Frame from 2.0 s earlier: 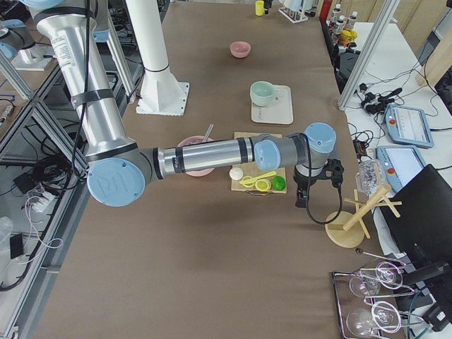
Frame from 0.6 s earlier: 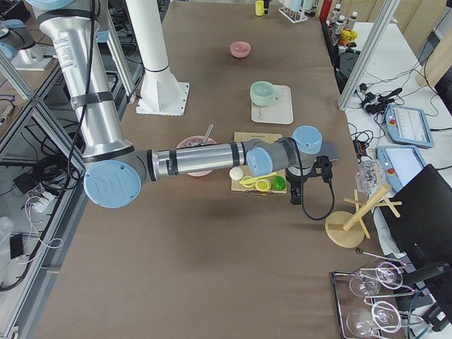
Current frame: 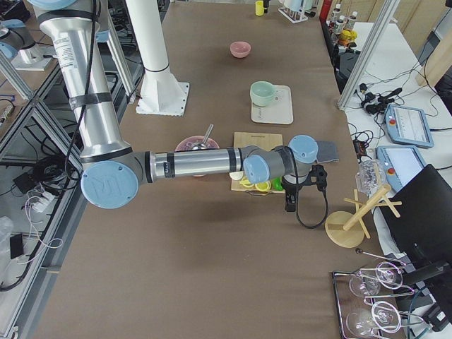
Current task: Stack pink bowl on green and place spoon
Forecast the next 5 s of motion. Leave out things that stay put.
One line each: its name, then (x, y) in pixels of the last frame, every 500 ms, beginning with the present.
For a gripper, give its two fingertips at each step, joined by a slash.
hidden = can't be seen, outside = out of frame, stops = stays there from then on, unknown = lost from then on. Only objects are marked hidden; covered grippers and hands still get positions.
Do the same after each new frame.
small pink bowl: (240, 49) (240, 49) (240, 49) (240, 49) (240, 50) (241, 51) (240, 55) (247, 63) (259, 72) (263, 78) (267, 84)
robot's left gripper: (263, 7)/(262, 13) (260, 7)/(259, 12) (259, 9)/(258, 15) (244, 30)/(242, 36) (233, 44)/(231, 49) (233, 45)/(231, 49) (233, 50)/(232, 50) (244, 59)/(244, 60) (255, 71)/(255, 71) (260, 77)/(260, 77) (263, 78)/(263, 79)
robot's right gripper: (285, 187)/(288, 208) (284, 184)/(287, 204) (281, 179)/(286, 199) (279, 170)/(284, 189) (278, 146)/(280, 163) (273, 128)/(274, 144) (266, 106)/(264, 121) (263, 103)/(260, 117) (265, 129)/(262, 144) (265, 150)/(261, 165) (264, 154)/(260, 168)

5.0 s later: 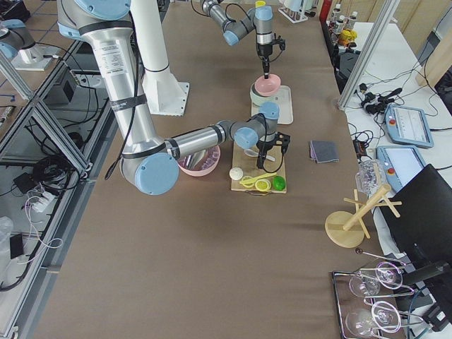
white spoon: (258, 154) (262, 145) (267, 135) (268, 120) (267, 97) (265, 81) (260, 88) (257, 93) stops
robot's left gripper: (263, 78)/(263, 79) (263, 74)/(264, 79) (261, 67)/(261, 72) (251, 45)/(249, 49) (249, 38)/(247, 43) (250, 38)/(248, 43) (249, 37)/(248, 42) (250, 27)/(247, 33) (251, 15)/(247, 21) (252, 12)/(248, 17) (253, 11)/(249, 16)
robot's right gripper: (264, 154)/(260, 168) (260, 153)/(258, 161) (264, 148)/(263, 152) (277, 106)/(275, 109) (274, 82)/(272, 84) (271, 81)/(269, 84) (287, 101)/(282, 115) (293, 155)/(293, 174) (290, 190)/(295, 211) (290, 193)/(295, 215) (291, 189)/(297, 211)

